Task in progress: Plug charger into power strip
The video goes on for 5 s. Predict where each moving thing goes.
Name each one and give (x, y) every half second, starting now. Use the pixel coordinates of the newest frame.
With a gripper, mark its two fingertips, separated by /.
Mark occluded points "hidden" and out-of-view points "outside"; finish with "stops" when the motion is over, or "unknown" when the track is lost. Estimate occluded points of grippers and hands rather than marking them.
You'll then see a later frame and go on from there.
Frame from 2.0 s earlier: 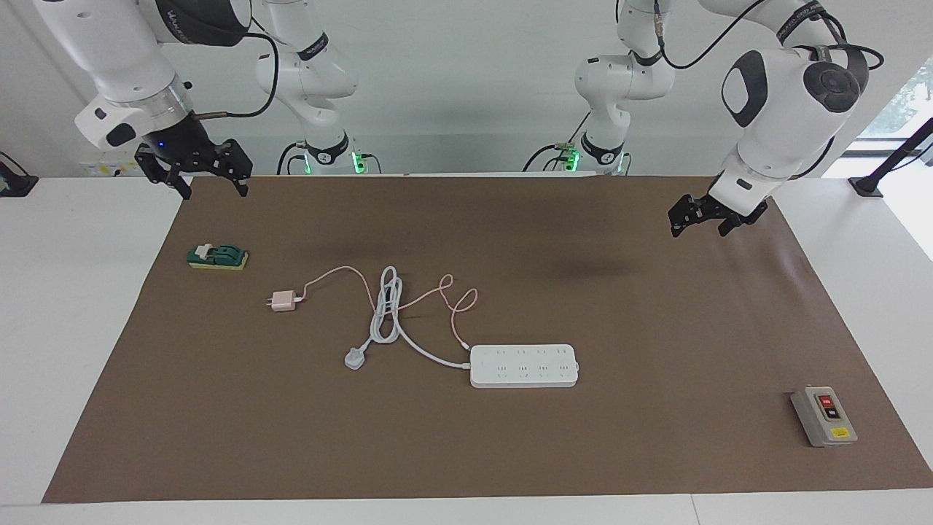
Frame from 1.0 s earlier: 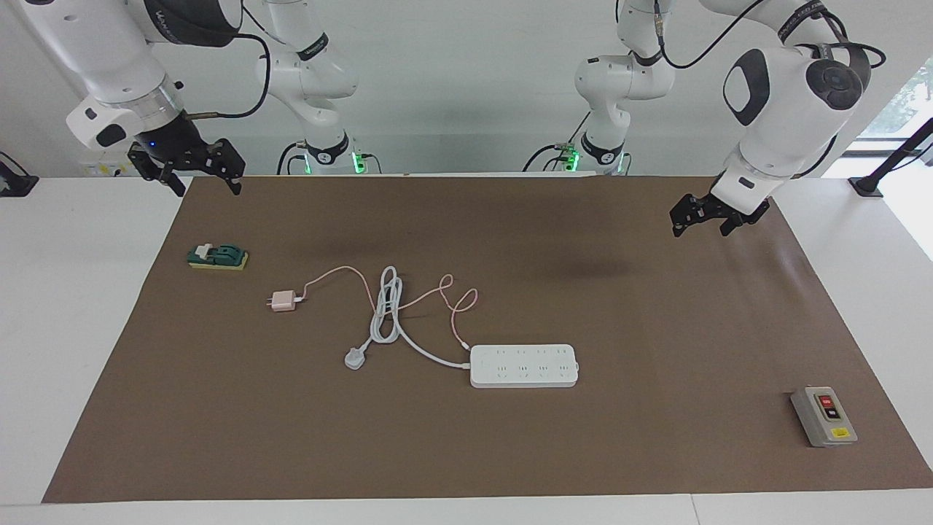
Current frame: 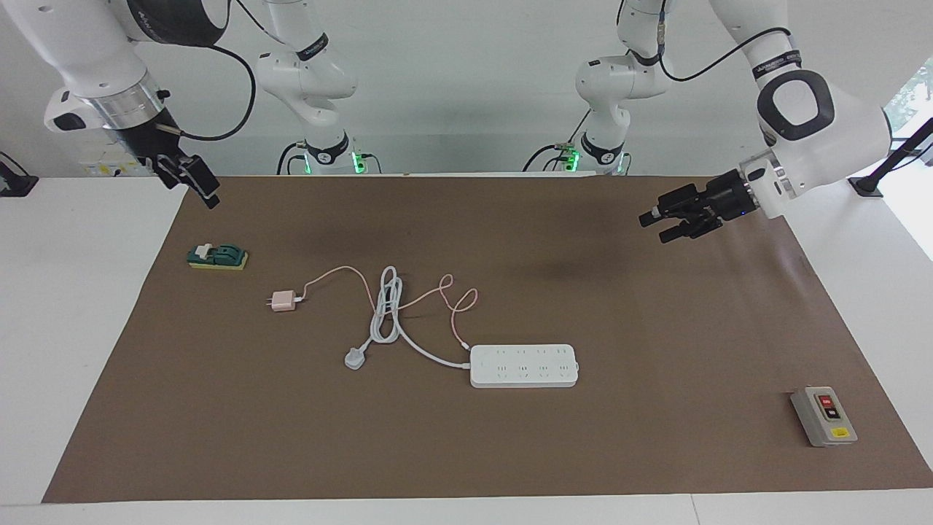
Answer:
robot's left gripper: (640, 224)/(656, 241) (619, 238)/(621, 260) (594, 253)/(587, 274) (583, 258)/(569, 277) (573, 274)/(563, 293) (561, 280)/(552, 297) stops
robot's right gripper: (174, 185)/(211, 205) (195, 182)/(209, 215) (203, 180)/(203, 217) (208, 182)/(200, 219) (221, 196)/(209, 234) (249, 233)/(240, 270) (266, 257)/(257, 292) (265, 268)/(254, 302) (275, 277)/(268, 311) (276, 278)/(272, 312) (280, 280)/(278, 314)

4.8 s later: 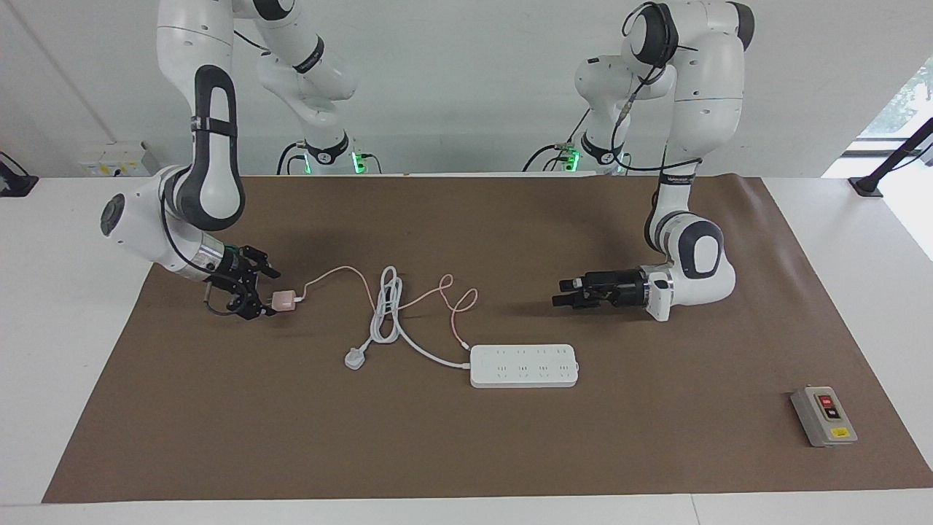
pink charger with cable: (283, 300) (283, 300) (283, 300) (283, 300) (283, 300) (282, 301) (278, 302) (282, 301) (328, 299) (403, 295) (440, 299)
robot's left gripper: (562, 287)/(554, 301) (561, 287)/(554, 301) (551, 290)/(547, 304) (551, 294)/(547, 307) (550, 294)/(545, 307) (549, 295)/(545, 308) (551, 298)/(546, 308) (555, 302)/(548, 311) (545, 285)/(536, 306) (534, 277)/(526, 297) (500, 281)/(496, 300)
robot's right gripper: (278, 279)/(276, 313) (282, 281)/(279, 315) (280, 282)/(277, 316) (279, 285)/(276, 315) (283, 288)/(280, 315) (284, 295)/(282, 312) (278, 295)/(275, 313) (280, 295)/(276, 314) (334, 289)/(329, 310) (404, 287)/(401, 307) (453, 282)/(453, 302)

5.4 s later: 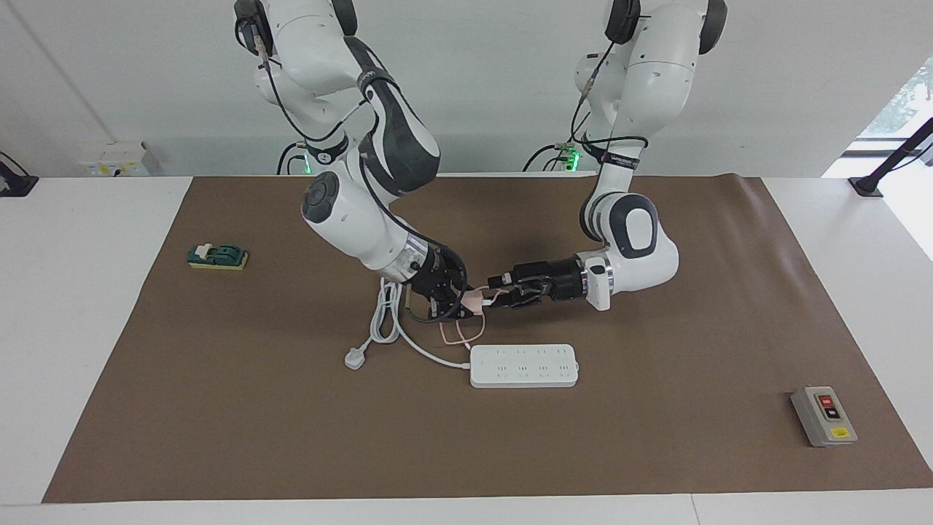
robot's left gripper: (489, 286)/(488, 304) (482, 294)/(483, 305) (489, 301)/(489, 311) (500, 315)/(500, 325) (493, 317)/(493, 327) (491, 313)/(488, 323) stops

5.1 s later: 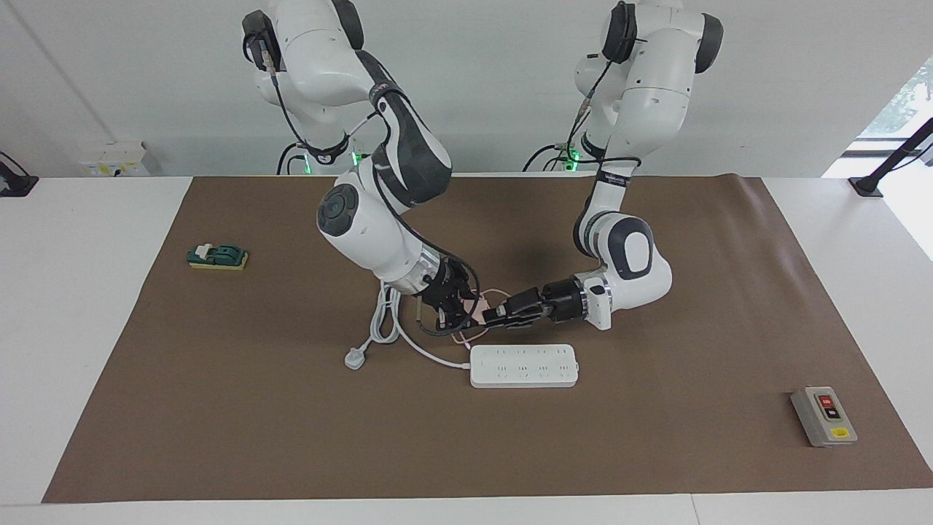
pink charger with cable: (477, 309) (477, 309) (471, 303) (470, 298) (496, 300) (534, 295) (548, 302) (543, 319) (557, 332) (568, 340) (567, 345)
robot's left gripper: (486, 317)/(485, 323) (486, 317)/(485, 323) (481, 310)/(480, 316) (465, 293)/(470, 302) (494, 297)/(504, 307) (533, 289)/(543, 301) (542, 296)/(553, 308) (536, 312)/(549, 323) (552, 326)/(565, 337) (564, 331)/(575, 342) (554, 336)/(564, 347)
robot's right gripper: (473, 303)/(473, 324) (473, 303)/(473, 324) (471, 297)/(470, 331) (471, 287)/(471, 329) (466, 292)/(464, 335) (444, 289)/(445, 331) (324, 248)/(339, 285) (224, 215)/(256, 240) (192, 190)/(240, 197) (181, 165)/(234, 163) (193, 195)/(247, 192)

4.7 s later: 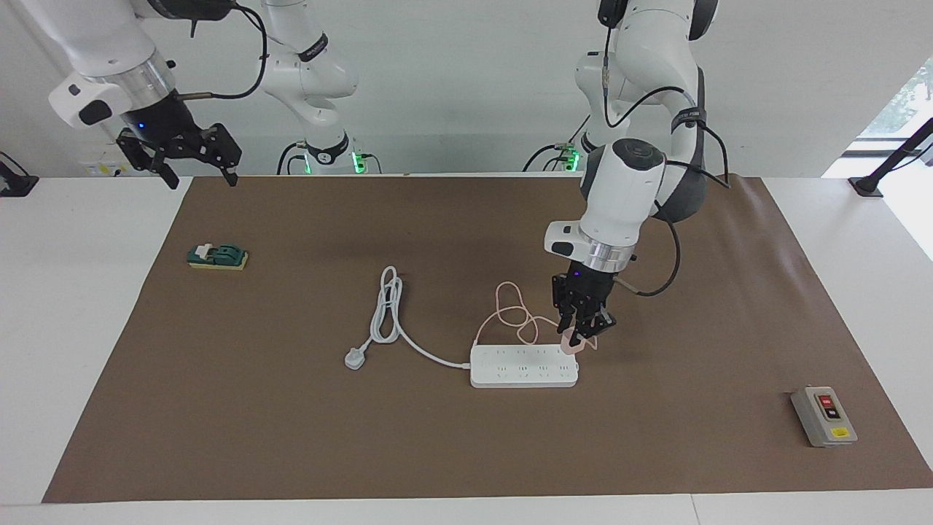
robot's right gripper: (176, 181)/(231, 179) (195, 192)/(249, 189) (196, 188)/(251, 185) stops

